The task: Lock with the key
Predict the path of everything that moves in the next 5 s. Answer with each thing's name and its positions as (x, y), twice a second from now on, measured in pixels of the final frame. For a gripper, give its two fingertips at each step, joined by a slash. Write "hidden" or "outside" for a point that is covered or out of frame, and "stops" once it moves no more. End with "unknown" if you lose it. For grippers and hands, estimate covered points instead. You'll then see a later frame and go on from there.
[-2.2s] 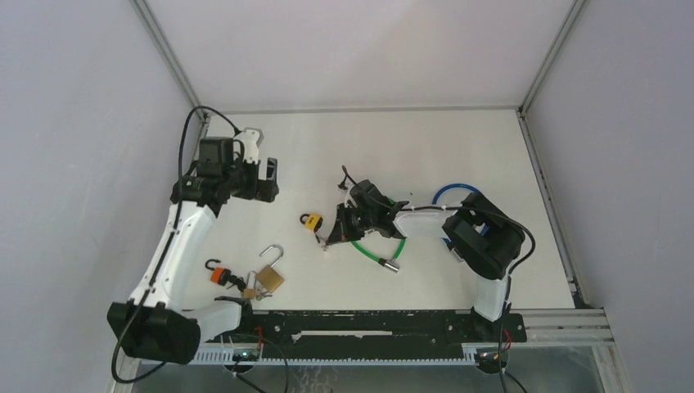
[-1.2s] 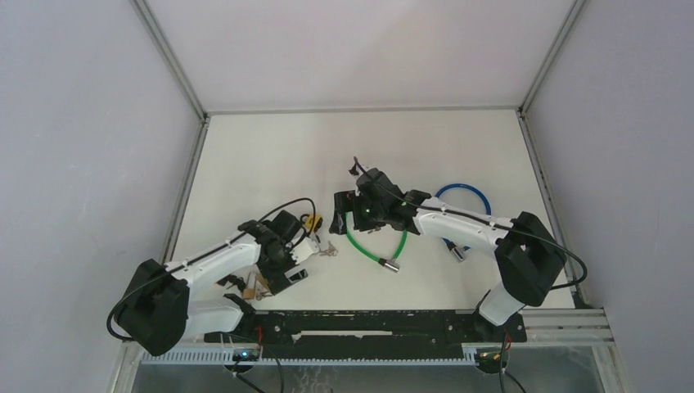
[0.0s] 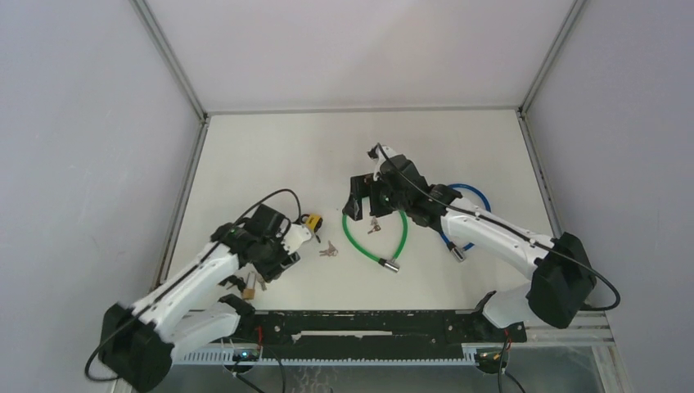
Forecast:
large brass padlock: hidden (301, 232) (311, 241) (319, 248) (317, 247) (316, 217) (320, 204) (324, 209) (319, 204) stops
robot's left gripper: (267, 259)/(277, 275) (295, 233)/(303, 255) (316, 246)/(314, 273) (317, 245)/(315, 272) (316, 245)/(315, 272) (310, 204)/(320, 229) (314, 189)/(326, 214) (326, 199)/(333, 227) (320, 189)/(329, 220) (323, 185)/(333, 216) (323, 185)/(333, 215)
robot's right gripper: (346, 210)/(373, 203) (356, 229)/(367, 194) (346, 246)/(340, 200) (338, 250)/(330, 217) (330, 233)/(330, 233) (325, 208)/(326, 207) (313, 237)/(321, 200) (348, 199)/(358, 167) (332, 200)/(342, 186) (315, 201)/(323, 190) (312, 200)/(318, 192)

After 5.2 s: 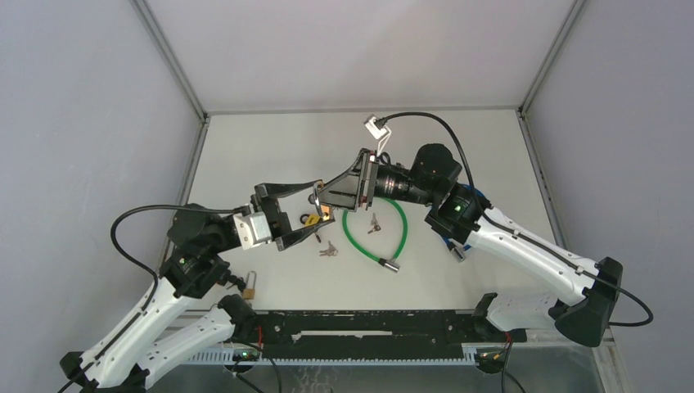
large brass padlock: (323, 201) (328, 200) (341, 193) (353, 180) (352, 181) (346, 190) (333, 213) (332, 208) (343, 201) (344, 209) (346, 221)
robot's left gripper: (323, 185)/(333, 216) (324, 186)/(334, 217) (314, 180)/(331, 222) (318, 180)/(333, 199) (331, 188)/(332, 189) (331, 191)/(331, 192) (323, 217)/(323, 218) (323, 205)/(324, 206) (332, 185)/(332, 187) (333, 192)/(333, 193) (315, 204)/(324, 240)
robot's right gripper: (311, 197)/(316, 192) (315, 196)/(320, 190) (338, 181)/(351, 177) (345, 175)/(365, 168) (342, 176)/(363, 168) (337, 179)/(362, 166) (365, 227)/(380, 193) (355, 236)/(360, 202) (349, 235)/(350, 193) (343, 206)/(343, 202) (353, 220)/(354, 215)

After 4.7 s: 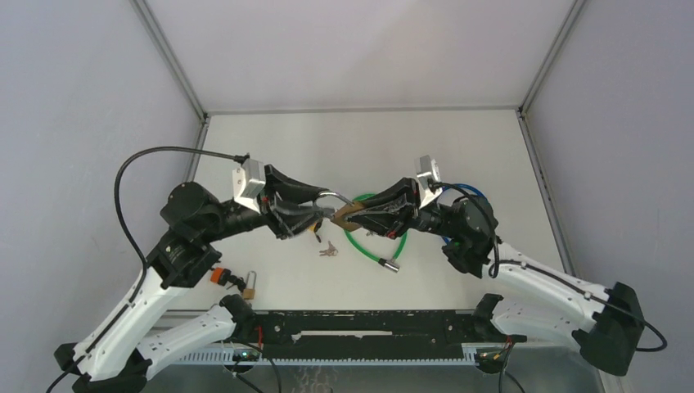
large brass padlock: (344, 213) (347, 225) (350, 237) (354, 236) (356, 230) (356, 226) (356, 224) (365, 218) stops
robot's left gripper: (330, 193)/(334, 208) (322, 211)/(328, 245) (333, 223)/(336, 246) (339, 238)/(339, 238) (338, 229)/(338, 229) (340, 230)/(340, 230) (340, 229)/(340, 229) (337, 215)/(341, 239) (341, 211)/(346, 231) (341, 213)/(343, 224) (348, 222)/(348, 222)
robot's right gripper: (346, 209)/(346, 205) (350, 234)/(350, 229) (351, 242)/(351, 237) (351, 240)/(352, 235) (368, 235)/(373, 193) (358, 233)/(358, 204) (353, 229)/(353, 223) (365, 221)/(364, 215) stops

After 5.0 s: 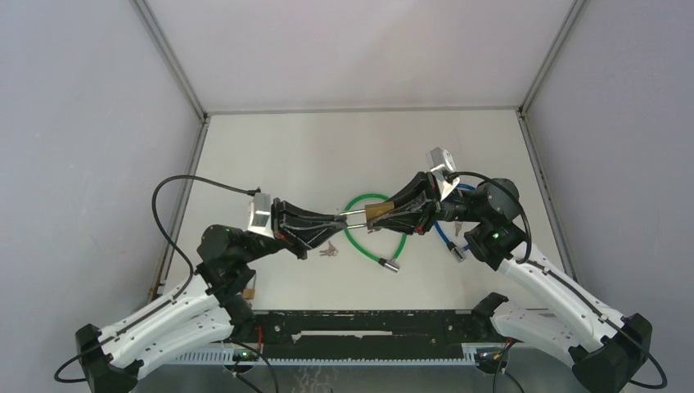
large brass padlock: (370, 216) (370, 212) (376, 215) (378, 223) (376, 223) (374, 223) (375, 211) (374, 183) (370, 177) (372, 184) (378, 184)
robot's left gripper: (348, 221)/(348, 221) (348, 217)/(348, 217) (353, 219)/(353, 219) (356, 231)/(356, 231) (353, 229)/(353, 229) (352, 226)/(352, 226) (358, 220)/(358, 220) (357, 182)/(357, 182) (358, 172)/(358, 172) (360, 178)/(360, 178) (363, 180)/(363, 180)
robot's right gripper: (369, 219)/(368, 212) (365, 214)/(364, 206) (371, 219)/(370, 211) (374, 229)/(372, 220) (369, 225)/(368, 216) (366, 225)/(366, 216) (366, 216)/(366, 206) (359, 186)/(360, 177) (356, 184)/(358, 177) (365, 192)/(367, 186) (369, 187)/(371, 182)

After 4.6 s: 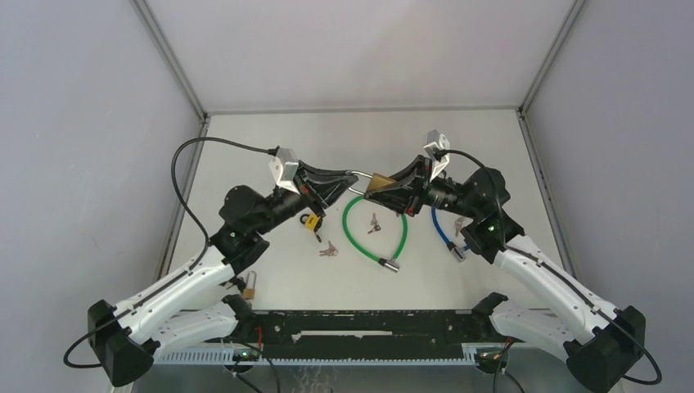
large brass padlock: (373, 186) (379, 184) (383, 187) (385, 197) (385, 201) (385, 189) (387, 178) (391, 174) (396, 172) (402, 172) (404, 181)
robot's left gripper: (361, 179)/(361, 179) (364, 182)/(364, 182) (369, 188)/(369, 188) (372, 199)/(372, 199) (373, 204)/(373, 204) (377, 199)/(377, 199) (380, 184)/(380, 184) (382, 161)/(382, 161) (382, 156)/(382, 156) (392, 182)/(392, 182) (396, 200)/(396, 200)
robot's right gripper: (366, 192)/(367, 187) (371, 186)/(373, 181) (374, 191)/(376, 185) (379, 199)/(381, 193) (381, 201)/(383, 195) (377, 195)/(379, 188) (377, 181)/(380, 175) (377, 161)/(381, 156) (380, 157)/(384, 152) (390, 174)/(391, 167) (392, 186)/(391, 178)

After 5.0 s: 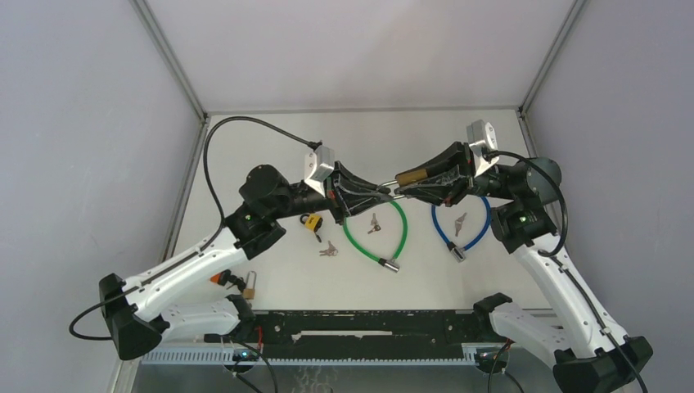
large brass padlock: (404, 182) (409, 175) (414, 167) (419, 163) (421, 160) (418, 162) (403, 181) (381, 219) (358, 240) stops
robot's left gripper: (397, 200)/(397, 200) (397, 185)/(397, 185) (405, 175)/(405, 175) (408, 173)/(408, 173) (414, 166)/(414, 166) (412, 170)/(412, 170) (390, 183)/(390, 183) (369, 223)/(369, 223) (346, 238)/(346, 238) stops
robot's right gripper: (391, 185)/(391, 177) (392, 174)/(393, 166) (399, 165)/(400, 157) (399, 161)/(400, 151) (403, 154)/(405, 144) (401, 158)/(402, 148) (387, 179)/(388, 170) (380, 225)/(386, 193) (382, 258)/(385, 233) (374, 253)/(375, 236) (371, 247)/(371, 247)

